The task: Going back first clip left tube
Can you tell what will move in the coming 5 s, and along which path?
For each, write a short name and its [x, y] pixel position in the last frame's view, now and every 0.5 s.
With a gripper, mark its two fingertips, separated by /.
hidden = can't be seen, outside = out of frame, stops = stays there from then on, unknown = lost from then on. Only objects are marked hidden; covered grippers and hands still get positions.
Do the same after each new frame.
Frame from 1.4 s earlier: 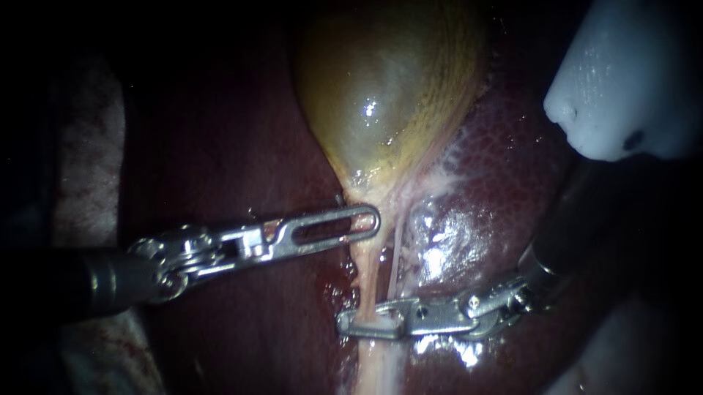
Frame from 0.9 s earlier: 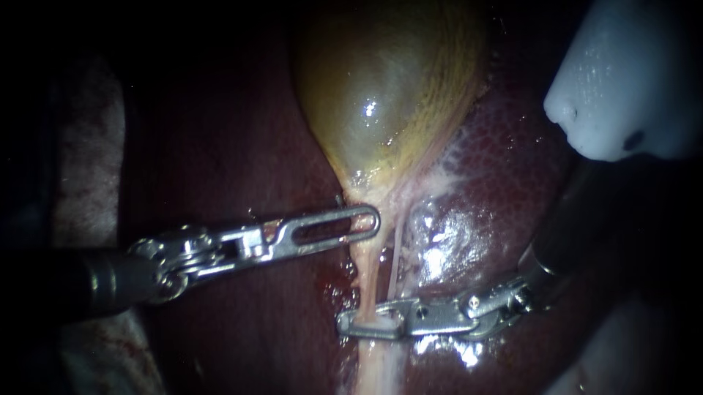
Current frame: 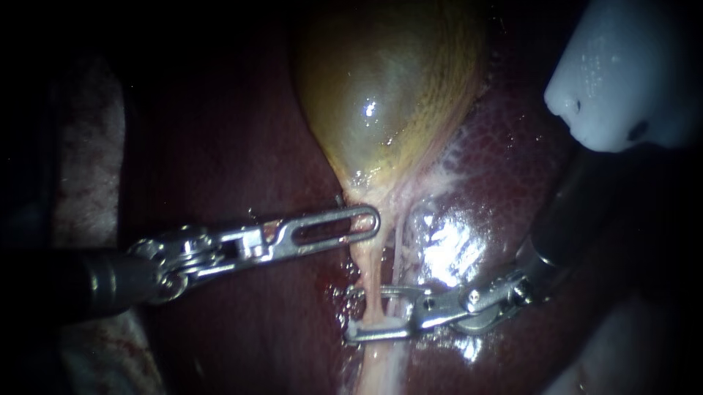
white surgical clip: [375, 324] [379, 325] [381, 325] [383, 323] [388, 319] [397, 319] [380, 326] [373, 324] stops
pale cystic duct tube: [371, 281] [373, 281] [376, 281] [378, 281] [382, 281] [388, 281] [375, 281] [369, 280] stops
right gripper: [348, 292]/[346, 338] [356, 287]/[351, 341] [358, 284]/[356, 341] [358, 279]/[357, 340] [362, 272]/[362, 335] [372, 274]/[373, 332] [380, 295]/[378, 353] [383, 296]/[384, 353] [417, 279]/[420, 340] [451, 266]/[455, 325] [462, 263]/[466, 325]

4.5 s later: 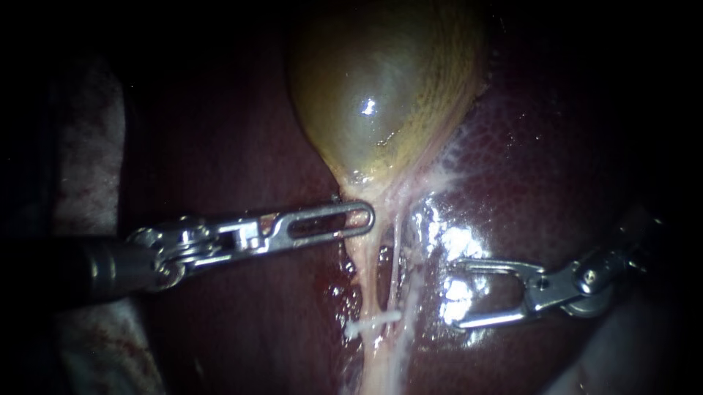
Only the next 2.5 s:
white surgical clip: [372, 323] [370, 323] [369, 325] [365, 323] [360, 320] [358, 319]
pale cystic duct tube: [368, 280] [367, 280] [367, 283] [361, 281] [355, 280] [351, 280]
left gripper: [370, 213]/[373, 217] [369, 214]/[372, 219] [369, 218]/[374, 228] [358, 212]/[371, 245] [346, 205]/[368, 261] [341, 205]/[365, 269]

